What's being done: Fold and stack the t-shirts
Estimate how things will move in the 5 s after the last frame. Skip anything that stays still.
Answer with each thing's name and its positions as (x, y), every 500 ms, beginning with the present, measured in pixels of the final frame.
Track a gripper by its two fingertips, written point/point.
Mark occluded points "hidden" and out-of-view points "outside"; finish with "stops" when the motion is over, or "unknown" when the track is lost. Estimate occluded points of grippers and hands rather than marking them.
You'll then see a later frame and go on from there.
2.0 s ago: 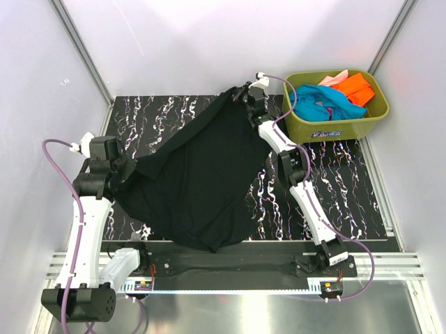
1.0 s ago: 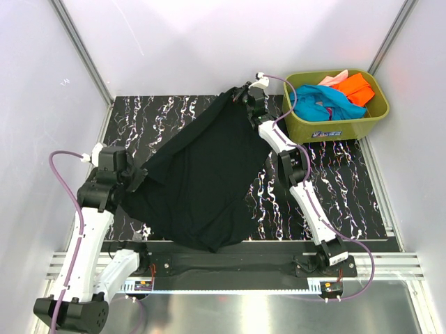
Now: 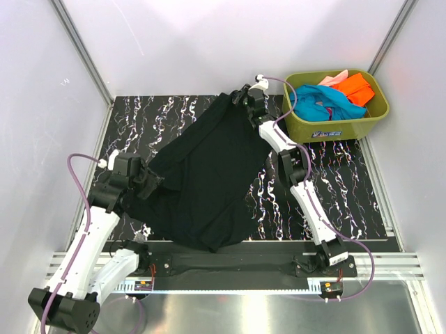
black t-shirt: (201, 175) (201, 175) (201, 175) (201, 175) (193, 177) (187, 178) stops
robot's left gripper: (155, 185)/(161, 177) (146, 169)/(154, 158) (155, 180)/(163, 170) (154, 184)/(158, 181) (144, 173)/(148, 171) (131, 148)/(139, 145) (130, 166)/(134, 163) (136, 179)/(141, 176) (128, 166)/(138, 160) (135, 169)/(145, 162) (136, 169)/(146, 162)
robot's right gripper: (234, 94)/(237, 95) (240, 92)/(252, 97) (230, 136)/(246, 136) (235, 158)/(252, 155) (225, 172)/(245, 170) (205, 173)/(225, 173) (244, 158)/(255, 158) (251, 147)/(262, 149) (253, 120)/(265, 123) (254, 138)/(265, 140) (253, 139)/(264, 141)

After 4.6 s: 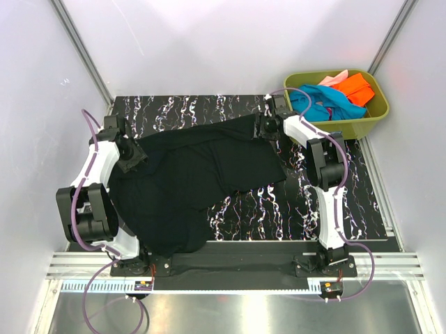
robot's left gripper: (136, 169)/(145, 162) (136, 169)/(146, 162) (136, 171)/(146, 165) (136, 171)/(145, 165) (136, 171)/(145, 164) (134, 172)/(143, 164) (125, 174)/(134, 166) (112, 179)/(123, 170) (111, 173)/(119, 167) (117, 167)/(119, 165) (109, 160)/(109, 160)
robot's right gripper: (253, 138)/(264, 139) (252, 139)/(263, 140) (255, 138)/(263, 139) (257, 138)/(266, 139) (260, 142)/(264, 142) (262, 141)/(262, 141) (258, 129)/(258, 129) (256, 129)/(256, 129) (254, 125)/(254, 125) (253, 125)/(253, 125) (252, 110)/(252, 110)

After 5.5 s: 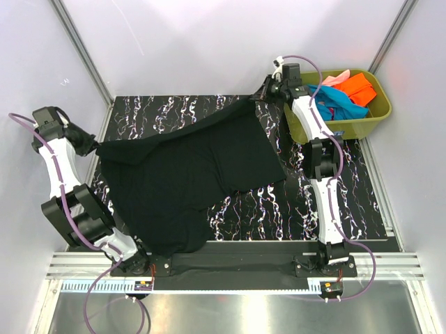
robot's left gripper: (98, 144)/(98, 144) (104, 153)/(104, 153) (111, 179)/(114, 175) (103, 169)/(108, 162) (116, 175)/(119, 171) (120, 154)/(125, 149) (105, 146)/(116, 136) (102, 160)/(112, 150) (110, 165)/(117, 157) (113, 158)/(117, 152) (115, 155)/(115, 155)
robot's right gripper: (252, 98)/(252, 98) (255, 117)/(255, 117) (258, 128)/(258, 128) (250, 114)/(259, 115) (242, 116)/(243, 117) (253, 112)/(254, 112) (257, 109)/(262, 110) (257, 111)/(266, 113) (256, 131)/(264, 133) (256, 130)/(263, 132) (260, 133)/(268, 134)

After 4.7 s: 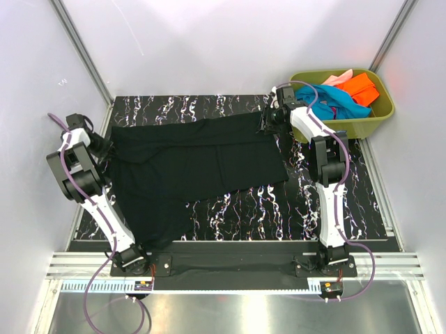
black t-shirt: (184, 169) (184, 169) (184, 169) (184, 169) (184, 169) (184, 168) (184, 167) (186, 160) (185, 157) (185, 162) (185, 168)
robot's left gripper: (115, 155)/(116, 154) (115, 153)/(115, 153) (112, 146)/(112, 146) (113, 146)/(113, 146) (111, 141)/(111, 141) (110, 140)/(110, 140) (108, 135)/(108, 135) (97, 109)/(97, 109) (98, 101)/(98, 101) (104, 116)/(104, 116) (111, 139)/(111, 139)
robot's right gripper: (257, 132)/(265, 133) (262, 135)/(269, 136) (264, 135)/(272, 137) (265, 137)/(271, 139) (267, 138)/(268, 138) (267, 133)/(267, 133) (267, 122)/(267, 122) (266, 83)/(266, 83) (264, 81)/(264, 81) (264, 97)/(264, 97) (266, 108)/(266, 108)

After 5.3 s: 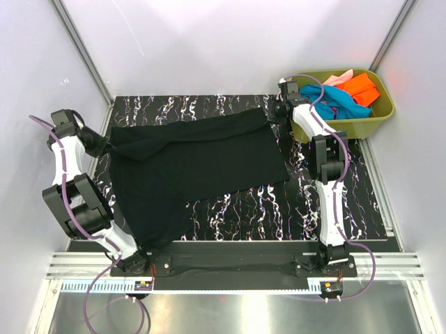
robot's left gripper: (112, 148)/(112, 148) (113, 157)/(113, 157) (117, 165)/(117, 165) (121, 174)/(121, 174) (119, 172)/(119, 172) (113, 178)/(118, 169) (120, 146)/(122, 141) (122, 133)/(123, 128) (121, 143)/(122, 139) (120, 150)/(124, 140) (120, 154)/(132, 143)
robot's right gripper: (267, 122)/(267, 122) (268, 124)/(268, 124) (270, 129)/(270, 129) (271, 130)/(271, 130) (272, 131)/(272, 131) (270, 130)/(276, 130) (257, 110)/(261, 111) (250, 115)/(251, 116) (258, 112)/(259, 112) (257, 111)/(259, 113) (236, 104)/(246, 107)

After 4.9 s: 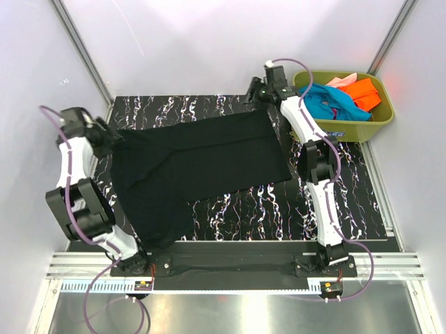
robot's left gripper: (112, 151)/(123, 139) (138, 169)/(152, 166) (144, 163)/(145, 163) (135, 155)/(135, 155) (127, 150)/(134, 148) (135, 167)/(146, 163) (140, 162)/(146, 159) (145, 160)/(145, 160) (152, 158)/(152, 158) (155, 173)/(160, 168) (148, 191)/(156, 183)
robot's right gripper: (242, 103)/(251, 107) (215, 140)/(225, 142) (190, 145)/(194, 147) (177, 155)/(179, 156) (181, 160)/(183, 162) (194, 159)/(196, 161) (200, 160)/(202, 161) (200, 159)/(201, 160) (200, 159)/(202, 160) (204, 162)/(206, 163) (251, 163)/(260, 166)

